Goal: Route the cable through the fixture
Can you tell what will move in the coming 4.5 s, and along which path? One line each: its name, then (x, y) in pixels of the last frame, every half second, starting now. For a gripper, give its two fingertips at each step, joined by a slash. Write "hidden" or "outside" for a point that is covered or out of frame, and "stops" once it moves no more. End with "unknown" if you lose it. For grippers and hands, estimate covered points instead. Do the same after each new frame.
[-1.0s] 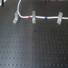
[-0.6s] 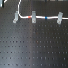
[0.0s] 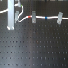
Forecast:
robot gripper: (20, 7)/(19, 6) (18, 9)/(17, 8) (18, 9)/(17, 8) (17, 10)/(17, 9) (17, 10)/(16, 9) (17, 12)/(16, 10) (17, 14)/(16, 13) (16, 14)/(15, 13) (14, 14)/(13, 13) (13, 15)/(12, 13)

